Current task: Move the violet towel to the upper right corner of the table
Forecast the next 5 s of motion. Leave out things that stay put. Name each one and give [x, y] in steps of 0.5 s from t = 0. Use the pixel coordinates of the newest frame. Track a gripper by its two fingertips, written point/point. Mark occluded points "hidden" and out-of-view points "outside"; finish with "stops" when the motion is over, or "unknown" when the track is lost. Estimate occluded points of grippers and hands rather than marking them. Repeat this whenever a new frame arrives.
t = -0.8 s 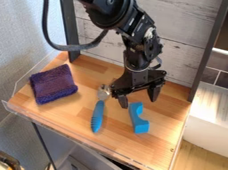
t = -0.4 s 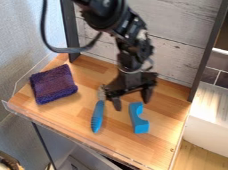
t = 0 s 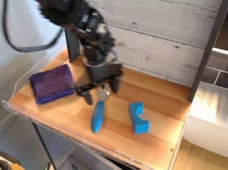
violet towel: [53, 84] [53, 84] [53, 84] [53, 84] [53, 84] [63, 82] [76, 81] [95, 79] [116, 82] [138, 92] [146, 96]
spoon with blue handle: [99, 109] [99, 109] [99, 109] [99, 109] [99, 109] [99, 109] [101, 109] [104, 110] [110, 113] [118, 119] [120, 122]
blue arch block: [138, 119] [138, 119] [138, 119] [138, 119] [138, 119] [138, 119] [138, 119] [138, 119] [140, 122] [144, 132] [145, 136]
black robot gripper: [90, 104]/[115, 93] [69, 94]/[91, 82] [49, 84]/[67, 70] [42, 85]/[57, 71] [45, 94]/[57, 80] [55, 91]/[67, 78] [69, 89]/[81, 76] [88, 87]/[101, 74] [108, 89]/[123, 77] [129, 99]/[147, 89] [137, 99]/[156, 87]

